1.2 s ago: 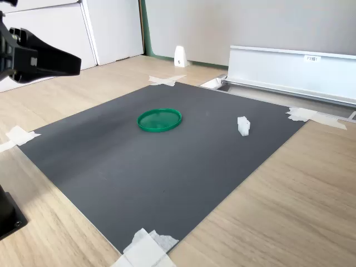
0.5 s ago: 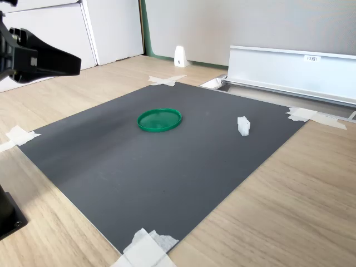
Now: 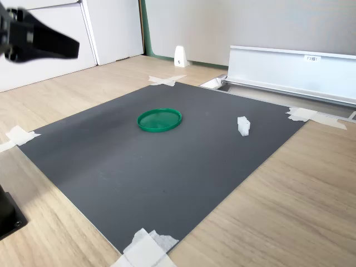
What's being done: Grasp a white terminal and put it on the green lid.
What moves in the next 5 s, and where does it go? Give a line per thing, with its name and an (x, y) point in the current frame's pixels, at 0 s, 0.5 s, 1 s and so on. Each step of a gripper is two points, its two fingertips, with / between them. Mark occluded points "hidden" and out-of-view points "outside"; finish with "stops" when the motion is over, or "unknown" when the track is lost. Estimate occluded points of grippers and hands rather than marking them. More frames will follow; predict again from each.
white terminal block: (244, 126) (244, 126) (244, 126) (244, 126) (244, 126) (244, 126) (244, 126) (244, 126) (247, 122) (250, 117) (209, 107)
gripper: (74, 47)/(74, 47) (94, 50)/(94, 50) (123, 25)/(123, 25) (164, 8)/(177, 4) (207, 23)/(260, 11) (224, 65)/(267, 56) (222, 102)/(262, 96) (219, 116)/(257, 112) (227, 128)/(264, 122) (242, 129)/(250, 127) (198, 67)/(204, 66)

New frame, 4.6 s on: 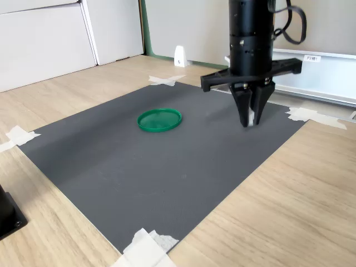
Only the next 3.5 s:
white terminal block: (250, 116) (199, 105) (158, 99) (160, 112) (161, 120) stops
gripper: (246, 118)/(252, 117) (181, 64)/(187, 62) (158, 104)/(163, 103) (154, 115)/(169, 111) (142, 66)/(177, 51) outside outside (81, 26)/(81, 26)

